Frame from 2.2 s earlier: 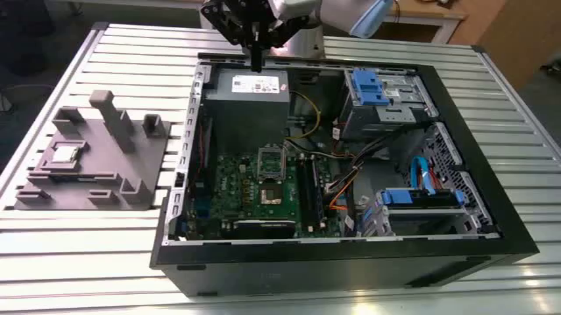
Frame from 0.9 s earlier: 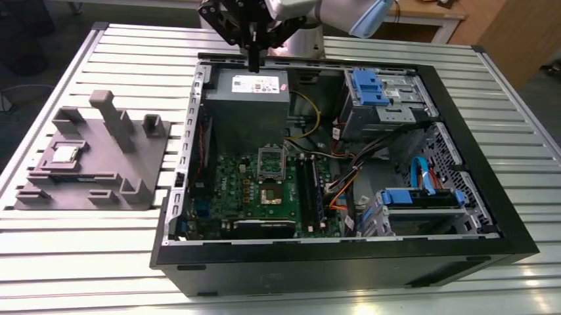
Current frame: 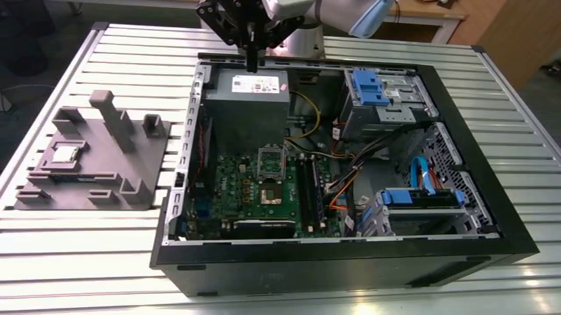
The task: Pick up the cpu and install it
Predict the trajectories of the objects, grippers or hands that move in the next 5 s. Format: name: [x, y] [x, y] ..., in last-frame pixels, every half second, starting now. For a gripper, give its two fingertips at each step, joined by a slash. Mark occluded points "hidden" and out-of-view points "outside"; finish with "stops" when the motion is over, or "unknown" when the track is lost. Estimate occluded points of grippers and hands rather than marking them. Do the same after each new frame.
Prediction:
gripper: [254, 72]/[253, 72] [251, 72]/[251, 72] [249, 72]/[249, 72] [248, 72]/[248, 72] [247, 72]/[247, 72] [246, 72]/[245, 72] [244, 72]/[244, 72] stops

